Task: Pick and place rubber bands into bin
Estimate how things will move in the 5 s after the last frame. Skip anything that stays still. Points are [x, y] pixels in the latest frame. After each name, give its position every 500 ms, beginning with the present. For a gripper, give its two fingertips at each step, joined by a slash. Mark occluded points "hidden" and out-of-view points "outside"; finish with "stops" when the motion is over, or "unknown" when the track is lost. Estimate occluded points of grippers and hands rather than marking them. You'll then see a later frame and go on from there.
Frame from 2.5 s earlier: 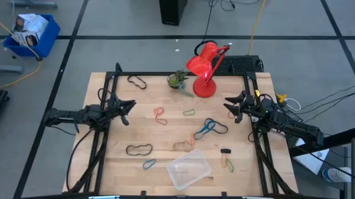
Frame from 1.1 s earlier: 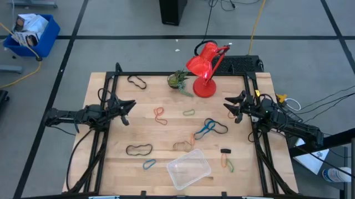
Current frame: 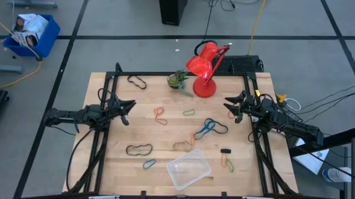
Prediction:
robot's right gripper: [223, 105]/[224, 100] [223, 105]/[224, 100] [222, 104]/[223, 99] [222, 103]/[224, 98] [225, 103]/[227, 100] [227, 104]/[230, 102] [226, 104]/[229, 102] [224, 104]/[230, 100] [226, 104]/[232, 102] [230, 106]/[236, 106] [230, 107]/[235, 107]

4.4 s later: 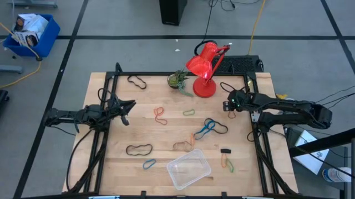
thin red rubber band: [232, 112] [232, 112] [232, 112] [232, 112] [214, 103] [210, 104] [206, 124] [200, 147] [197, 161] stops
robot's right gripper: [229, 106]/[235, 106] [229, 105]/[234, 106] [234, 109]/[235, 109] [233, 107]/[233, 107] [217, 93]/[217, 93] [213, 103]/[213, 103] [204, 134]/[204, 134] [199, 159]/[199, 159] [198, 162]/[198, 162] [198, 163]/[198, 162] [200, 161]/[199, 154]

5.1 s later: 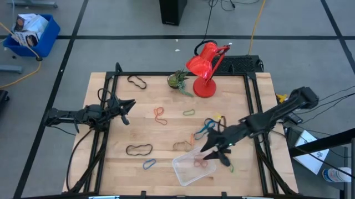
large black rubber band: [216, 126] [216, 126] [216, 126] [216, 127] [216, 127] [216, 128] [213, 133] [212, 131] [204, 135] [201, 160] [199, 169]
robot's right gripper: [203, 159]/[201, 152] [213, 139]/[212, 133] [220, 131]/[220, 126] [220, 135]/[221, 130] [221, 133]/[221, 132] [213, 139]/[213, 139] [209, 137]/[209, 137] [211, 133]/[211, 133] [206, 139]/[206, 139] [203, 161]/[203, 161] [200, 166]/[200, 166]

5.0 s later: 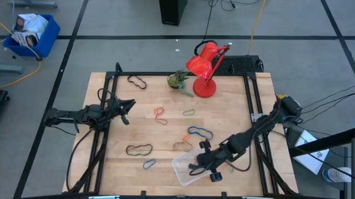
small black rubber band: hidden hidden hidden [226, 151] [226, 151] [226, 151] [226, 151] [222, 149] [219, 141] [211, 139] hidden
robot's right gripper: [200, 166]/[200, 166] [199, 166]/[199, 165] [203, 166]/[202, 160] [224, 149]/[223, 143] [226, 153]/[226, 148] [226, 153]/[226, 148] [226, 153]/[226, 148] [225, 150]/[225, 150] [215, 141]/[215, 141] [213, 135]/[213, 135] [199, 151]/[199, 151]

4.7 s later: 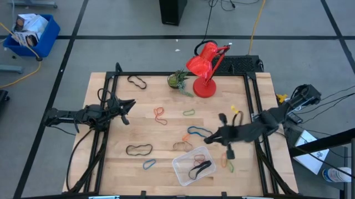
small black rubber band: [207, 140] hidden hidden hidden hidden hidden [196, 160] stops
robot's right gripper: [207, 140]/[207, 140] [198, 154]/[198, 154] [197, 156]/[197, 156] [197, 157]/[197, 156] [197, 158]/[197, 156] [200, 164]/[199, 160] [219, 160]/[218, 156] [229, 166]/[228, 161] [231, 167]/[231, 162] [228, 166]/[228, 161] [230, 162]/[231, 157]

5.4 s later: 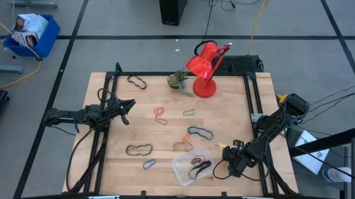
green rubber band: hidden hidden [230, 166] [230, 166] [230, 166] [230, 164] [220, 151] [211, 140] hidden hidden hidden
robot's right gripper: [230, 163]/[231, 158] [230, 164]/[231, 159] [229, 164]/[229, 159] [228, 163]/[229, 159] [229, 160]/[229, 160] [231, 164]/[231, 164] [219, 145]/[219, 145] [199, 145]/[199, 145] [194, 154]/[194, 154] [195, 157]/[195, 157] [198, 160]/[197, 155]

